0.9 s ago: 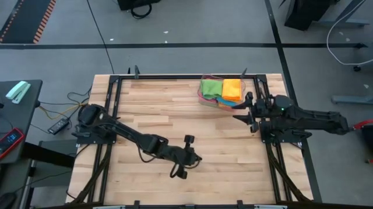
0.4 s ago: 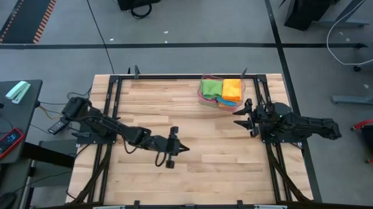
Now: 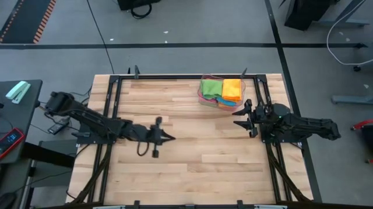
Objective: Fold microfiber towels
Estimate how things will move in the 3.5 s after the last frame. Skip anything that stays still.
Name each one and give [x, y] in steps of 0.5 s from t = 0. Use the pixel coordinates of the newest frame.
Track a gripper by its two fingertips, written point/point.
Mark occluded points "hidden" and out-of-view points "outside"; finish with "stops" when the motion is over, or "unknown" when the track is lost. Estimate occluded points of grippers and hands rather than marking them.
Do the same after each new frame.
robot's left gripper: [177, 140]/[176, 140] [156, 127]/[156, 127] [144, 124]/[144, 126] [147, 130]/[146, 132] [144, 133]/[144, 135] stops

